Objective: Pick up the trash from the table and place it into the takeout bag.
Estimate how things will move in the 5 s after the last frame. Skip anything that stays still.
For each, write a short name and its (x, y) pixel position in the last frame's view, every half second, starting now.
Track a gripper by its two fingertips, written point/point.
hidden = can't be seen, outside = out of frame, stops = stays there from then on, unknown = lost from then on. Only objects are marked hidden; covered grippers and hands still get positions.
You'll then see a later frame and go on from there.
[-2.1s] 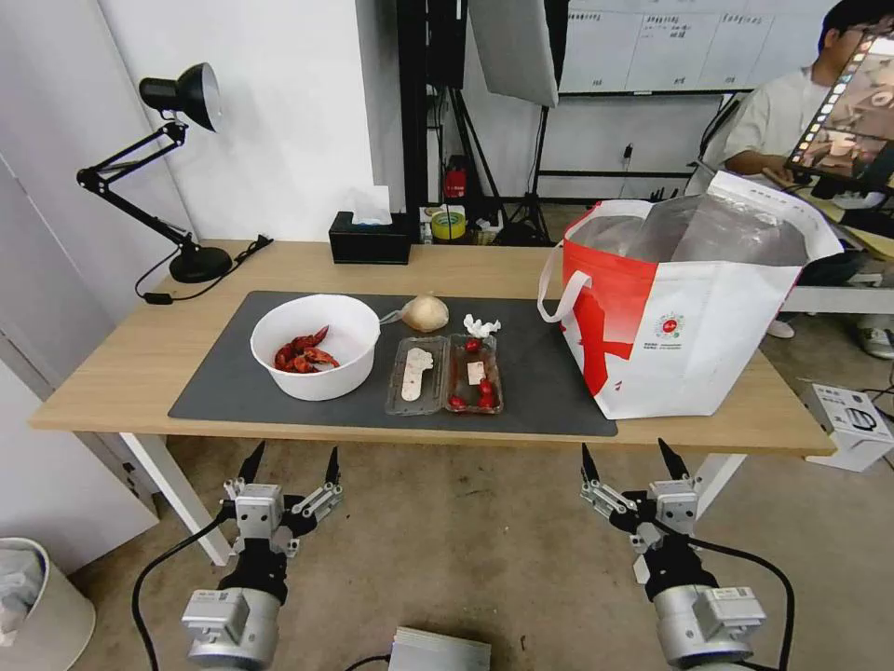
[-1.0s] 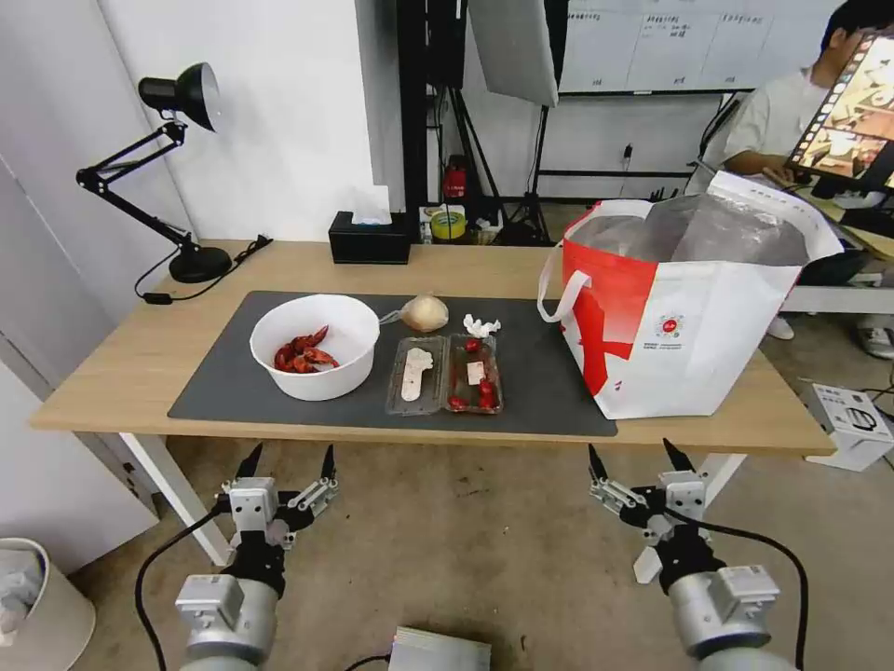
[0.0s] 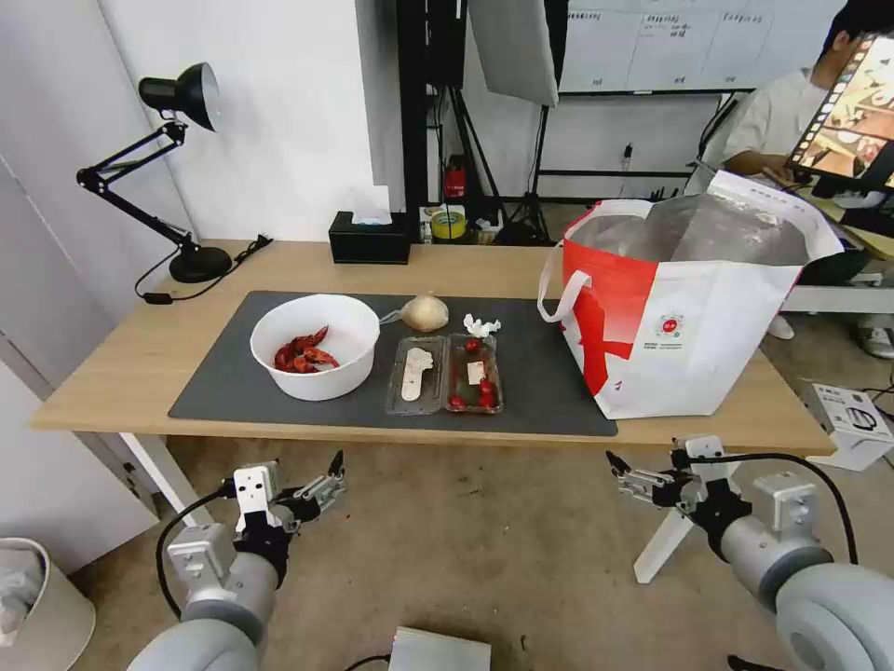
robot's left gripper: (275, 464)/(342, 453) (275, 461)/(342, 449) (280, 457)/(347, 443) (314, 465)/(369, 439) (347, 459)/(390, 423) (388, 445)/(426, 408) (405, 440)/(440, 401) (414, 435)/(450, 396) (424, 430)/(460, 392) (427, 427)/(461, 387) (434, 424)/(467, 383)

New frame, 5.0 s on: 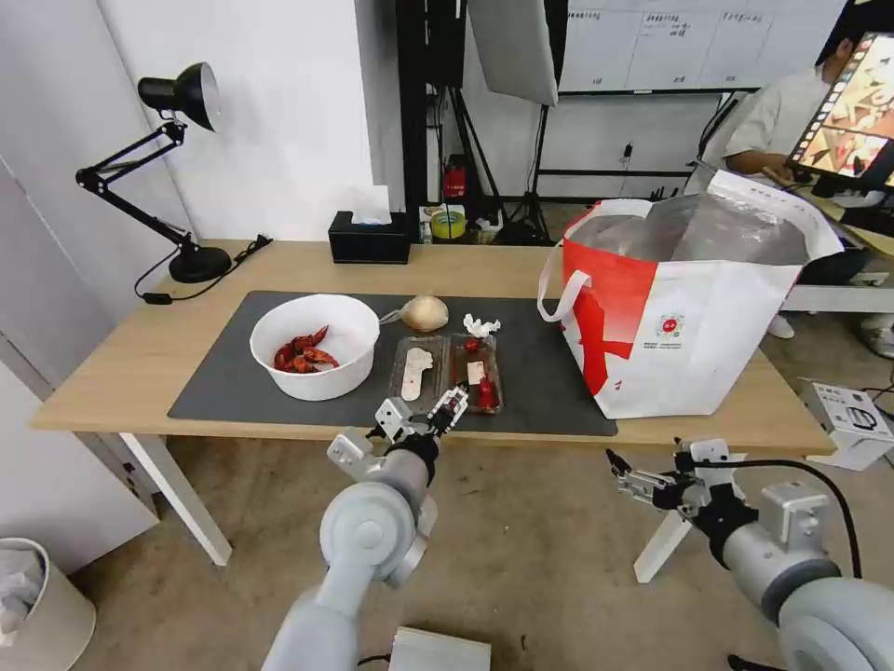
clear plastic clamshell container: (444, 375) (444, 375) (444, 375) (449, 371) (453, 368) (460, 366) (474, 372) stops
robot's left gripper: (434, 424)/(467, 383) (435, 424)/(467, 383) (432, 417)/(463, 376) (423, 412)/(449, 367) (420, 399)/(445, 354) (427, 393)/(454, 348) (439, 390)/(468, 346) (461, 375)/(500, 339) (461, 335)/(509, 348) (479, 355)/(494, 365) (491, 371)/(492, 371)
robot's right gripper: (678, 443)/(610, 454) (680, 446)/(611, 456) (682, 450)/(613, 459) (682, 452)/(613, 460) (682, 454)/(613, 462) (686, 453)/(615, 461) (689, 453)/(618, 461) (696, 452)/(624, 460) (698, 449)/(625, 457) (692, 447)/(621, 452) (678, 437)/(612, 437)

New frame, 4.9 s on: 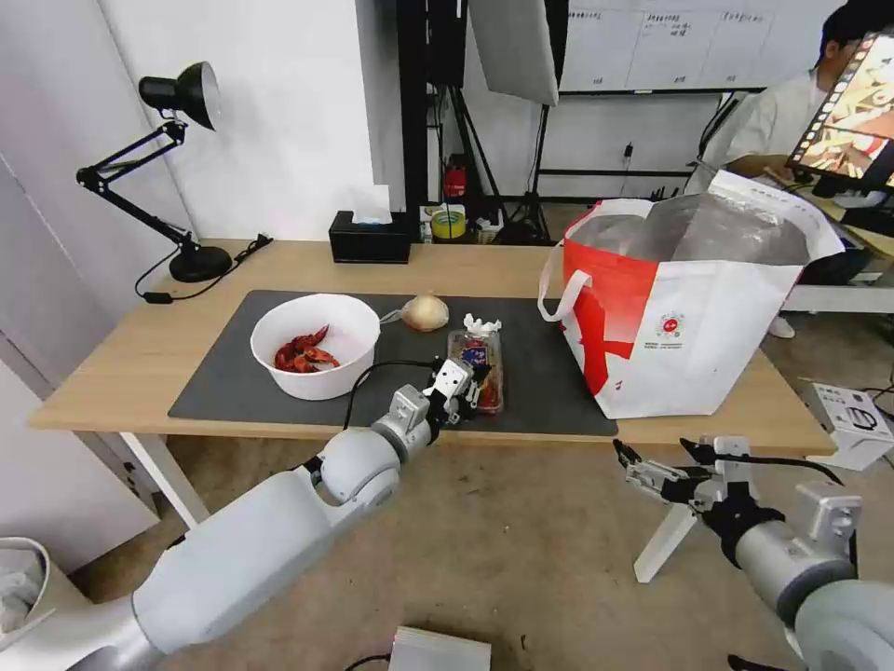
robot's right gripper: (685, 445)/(617, 445) (655, 399)/(605, 389) (625, 362)/(598, 335) (582, 359)/(555, 330) (540, 364)/(507, 337) (523, 351)/(488, 325) (511, 358)/(474, 333) (504, 360)/(467, 336) (497, 364)/(459, 340) (493, 369)/(454, 346) (485, 370)/(446, 348)

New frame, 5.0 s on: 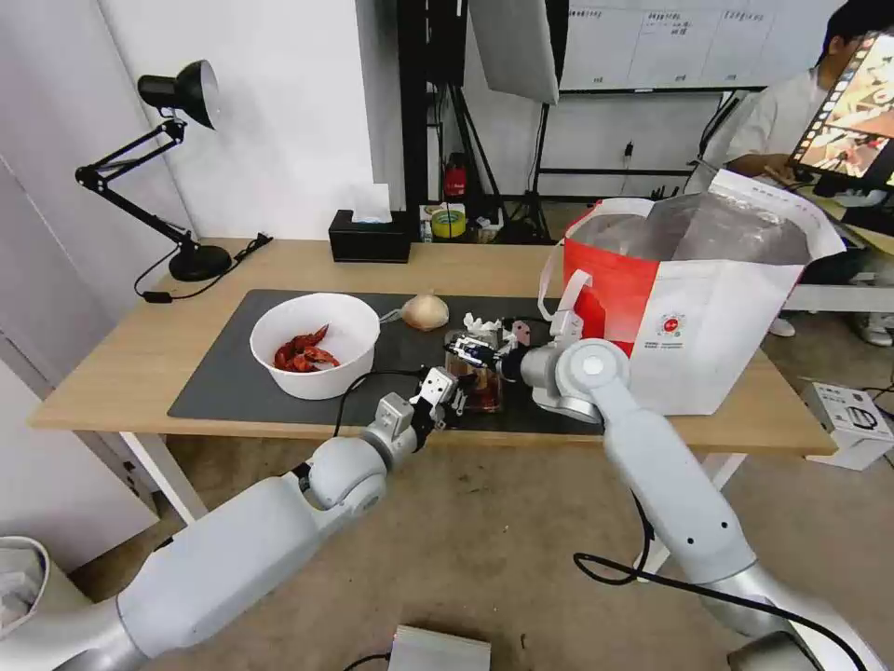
clear plastic clamshell container: (472, 372) (467, 372) (464, 372) (476, 335) (488, 297) (500, 260) (647, 165) (711, 180) (710, 208) (699, 233) (670, 273)
robot's left gripper: (476, 376)/(476, 376) (477, 377)/(477, 377) (474, 376)/(474, 376) (451, 374)/(451, 374) (413, 386)/(414, 386) (375, 381)/(398, 390) (353, 381)/(407, 402) (358, 382)/(417, 405) (353, 381)/(412, 403) (358, 382)/(416, 406) (359, 387)/(418, 411)
robot's right gripper: (485, 370)/(446, 348) (478, 370)/(455, 358) (472, 371)/(471, 370) (476, 369)/(475, 369) (477, 350)/(477, 350) (507, 251)/(507, 251) (652, 135)/(651, 135) (748, 151)/(747, 150) (714, 202)/(714, 202) (713, 231)/(713, 231) (712, 247)/(707, 242)

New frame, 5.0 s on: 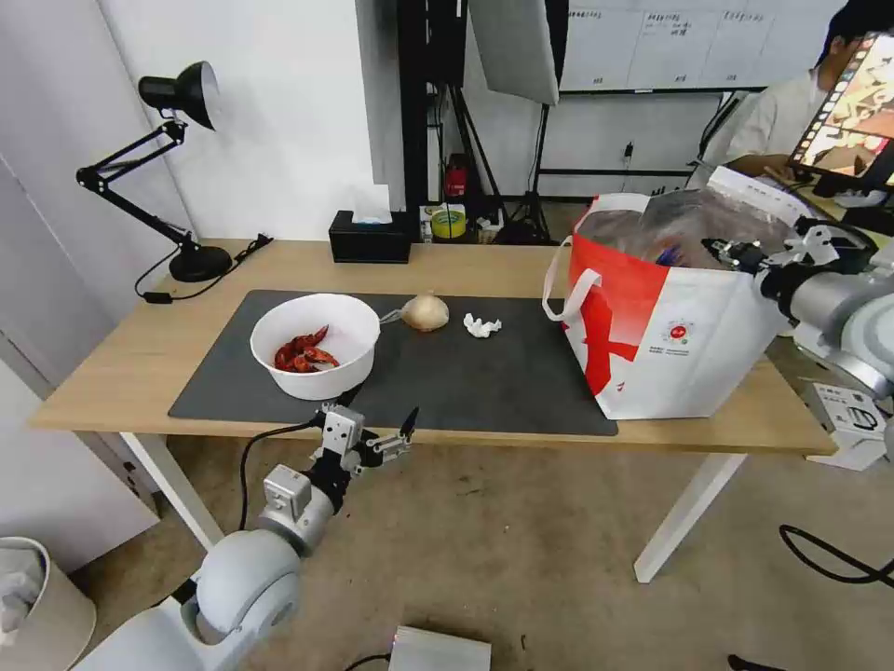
robot's left gripper: (359, 387)/(418, 411) (358, 386)/(417, 410) (344, 371)/(404, 394) (316, 384)/(377, 408) (297, 396)/(357, 418) (276, 423)/(336, 436) (272, 434)/(332, 443) stops
robot's right gripper: (712, 247)/(707, 242) (723, 234)/(702, 209) (705, 188)/(650, 187) (633, 307)/(577, 335) (654, 393)/(599, 412) (656, 420)/(602, 433) (657, 428)/(603, 438) (649, 420)/(597, 428) (557, 371)/(510, 384) (511, 337)/(464, 344) (505, 312)/(457, 315)

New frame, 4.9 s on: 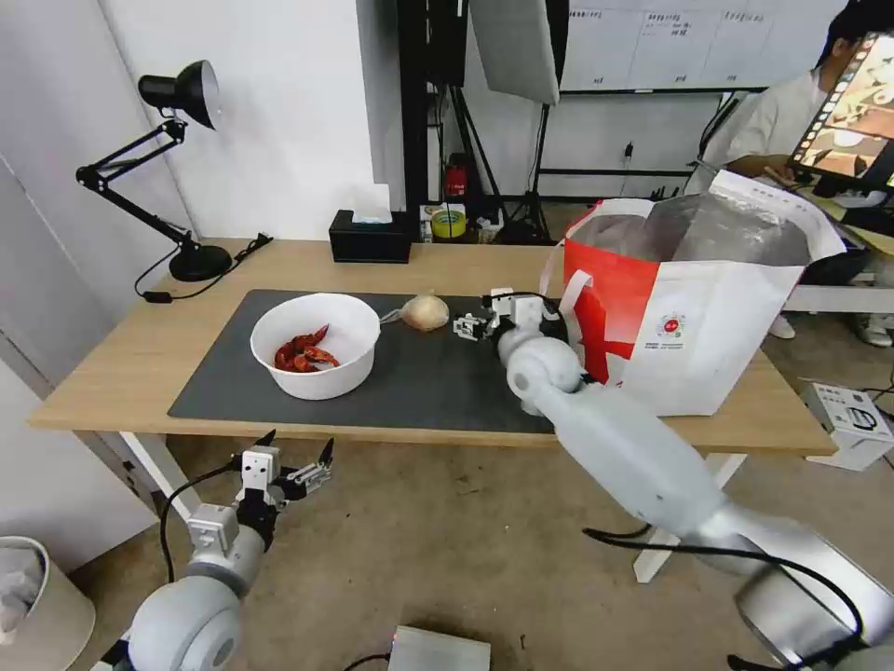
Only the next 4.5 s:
crumpled white tissue: (482, 326) (482, 326) (482, 326) (482, 326) (482, 326) (487, 320) (530, 266) (596, 183) (683, 188) (720, 224)
dark gray desk mat: (401, 362) (401, 362) (401, 362) (401, 362) (395, 363) (383, 365) stops
white bowl with crayfish: (316, 345) (316, 345) (316, 345) (316, 345) (310, 346) (298, 348) stops
pale onion: (425, 313) (423, 313) (422, 312) (422, 312) (417, 312) (407, 314) stops
robot's left gripper: (272, 434)/(333, 441) (271, 434)/(332, 441) (271, 432)/(331, 440) (280, 432)/(339, 440) (281, 433)/(341, 442) (283, 433)/(343, 442) (280, 436)/(342, 444) (281, 441)/(342, 448) (292, 433)/(354, 442) (297, 431)/(359, 442)
robot's right gripper: (506, 312)/(458, 316) (502, 315)/(456, 315) (492, 319)/(447, 318) (500, 330)/(455, 329) (494, 328)/(469, 327) (476, 323)/(475, 323) (468, 302)/(468, 302) (506, 201)/(506, 201) (712, 176)/(711, 176) (716, 232)/(715, 232)

